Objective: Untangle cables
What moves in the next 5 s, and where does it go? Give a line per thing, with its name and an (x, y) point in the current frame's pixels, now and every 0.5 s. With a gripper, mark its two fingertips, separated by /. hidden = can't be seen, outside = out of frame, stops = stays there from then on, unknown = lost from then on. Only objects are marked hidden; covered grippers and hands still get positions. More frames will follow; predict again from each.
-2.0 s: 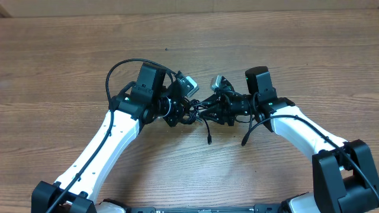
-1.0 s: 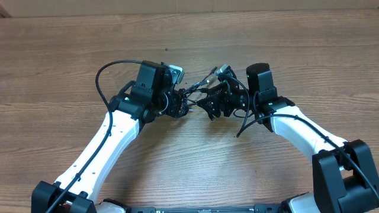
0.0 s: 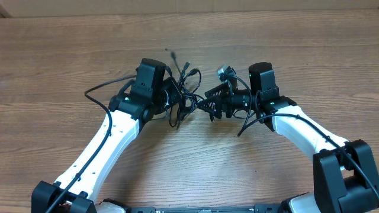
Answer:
black cable bundle: (186, 97) (192, 99) (196, 98) (195, 99) (195, 98) (193, 95) (184, 87) (172, 77) (162, 104) (163, 106) (165, 111)
robot's left gripper: (179, 92)/(179, 92) (187, 92)/(187, 92) (193, 85)/(193, 85) (192, 83)/(192, 83) (193, 79)/(193, 79) (187, 74)/(187, 74) (176, 70)/(176, 70) (162, 62)/(162, 61) (157, 87)/(157, 86) (159, 91)/(159, 91) (163, 96)/(163, 96)
robot's right gripper: (199, 105)/(205, 95) (201, 98)/(211, 91) (204, 99)/(214, 94) (204, 101)/(214, 96) (205, 101)/(214, 97) (204, 100)/(213, 96) (202, 100)/(211, 96) (205, 106)/(214, 102) (194, 104)/(200, 93) (194, 109)/(196, 97) (194, 111)/(194, 96)

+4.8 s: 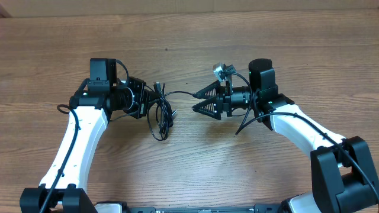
black cable bundle: (163, 111) (171, 109) (182, 106) (185, 107) (186, 109) (186, 110) (188, 109) (197, 103) (206, 97) (204, 93) (202, 89)
robot's left gripper: (160, 95)/(160, 95) (168, 92)/(168, 92) (180, 90)/(181, 90) (183, 92)/(183, 91) (185, 94)/(185, 93) (184, 95)/(184, 95) (183, 98)/(185, 92) (176, 114)/(187, 87) (173, 119)/(186, 93) (176, 121)/(192, 97) (164, 117)/(181, 94)
robot's right gripper: (195, 108)/(197, 95) (190, 115)/(191, 98) (184, 113)/(189, 98) (186, 108)/(189, 99) (186, 106)/(189, 101) (188, 103)/(188, 103) (188, 103)/(188, 103) (193, 97)/(193, 97) (211, 82)/(211, 82) (217, 73)/(217, 73) (214, 75)/(214, 75)

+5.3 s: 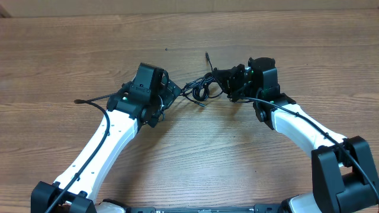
black cable bundle: (201, 87) (202, 86) (202, 85) (202, 85) (202, 84) (201, 82) (194, 85) stops
robot's left gripper: (159, 112)/(176, 89) (175, 104)/(198, 88) (173, 99)/(200, 93) (174, 97)/(202, 93) (174, 96)/(202, 92) (164, 96)/(191, 90) (148, 104)/(175, 96) (149, 105)/(175, 95) (147, 111)/(172, 99) (135, 98)/(161, 82) (135, 99)/(161, 82)
robot's right gripper: (214, 75)/(214, 75) (215, 74)/(215, 74) (215, 74)/(215, 74) (215, 74)/(215, 74) (214, 74)/(214, 74) (212, 76)/(212, 76) (212, 75)/(212, 75) (212, 66)/(218, 83) (207, 66)/(225, 67) (206, 80)/(222, 60) (199, 84)/(209, 63)

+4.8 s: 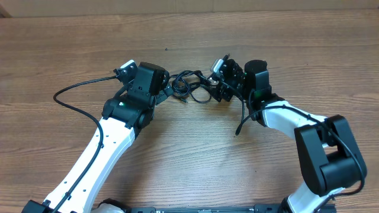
black cable bundle: (191, 85) (191, 85) (192, 85) (191, 82) (191, 82) (189, 89) (188, 98) (189, 97) (189, 98) stops
robot's left gripper: (135, 98)/(161, 82) (135, 99)/(161, 82) (135, 101)/(161, 84) (135, 101)/(161, 85) (136, 101)/(161, 85) (140, 102)/(165, 86) (141, 106)/(166, 90) (139, 111)/(165, 96) (146, 116)/(169, 101) (154, 112)/(174, 97) (156, 112)/(175, 98)
robot's right gripper: (203, 85)/(215, 65) (191, 90)/(199, 69) (188, 84)/(196, 65) (195, 74)/(201, 60) (196, 82)/(201, 70) (195, 94)/(198, 85) (201, 110)/(204, 101) (206, 120)/(210, 113) (197, 104)/(213, 89) (205, 95)/(225, 86) (208, 92)/(228, 85)

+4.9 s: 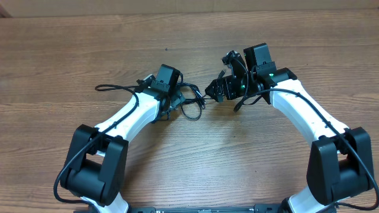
black cable bundle: (189, 99) (186, 104) (184, 109) (183, 112) (184, 113) (183, 113) (182, 120) (189, 142) (188, 143) (183, 114) (178, 108)
robot's left gripper: (156, 112)/(175, 97) (155, 117)/(172, 105) (152, 124)/(168, 115) (161, 116)/(162, 116) (166, 107)/(167, 108) (160, 102)/(161, 102) (166, 105)/(167, 106) (184, 126)/(184, 127) (182, 125)/(183, 125) (164, 101)/(164, 102) (153, 100)/(153, 100)
robot's right gripper: (208, 92)/(228, 85) (208, 92)/(228, 85) (208, 92)/(228, 85) (208, 92)/(228, 85) (206, 100)/(223, 91) (204, 104)/(215, 94) (201, 102)/(210, 93) (208, 102)/(220, 94) (208, 102)/(221, 94) (202, 104)/(215, 93) (197, 96)/(209, 90)

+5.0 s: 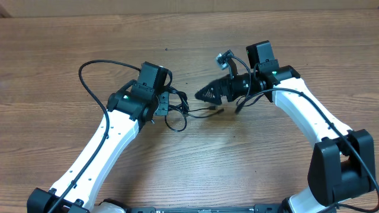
black cable bundle: (178, 108) (174, 103) (174, 101) (175, 101) (176, 101) (175, 103) (175, 105) (180, 106) (159, 101) (186, 120) (188, 128)
robot's left gripper: (153, 100)/(153, 100) (147, 99)/(148, 99) (146, 101)/(147, 101) (150, 104)/(151, 104) (155, 105)/(156, 105) (154, 105)/(155, 105) (150, 107)/(150, 106) (153, 109)/(153, 108) (132, 105)/(133, 105) (175, 109)/(175, 109) (185, 111)/(185, 111)
robot's right gripper: (197, 96)/(209, 90) (190, 96)/(209, 93) (185, 96)/(201, 92) (175, 98)/(189, 91) (181, 92)/(182, 91) (184, 97)/(184, 97) (190, 98)/(190, 98) (211, 97)/(211, 97) (247, 90)/(254, 91) (237, 90)/(257, 92) (232, 87)/(250, 88)

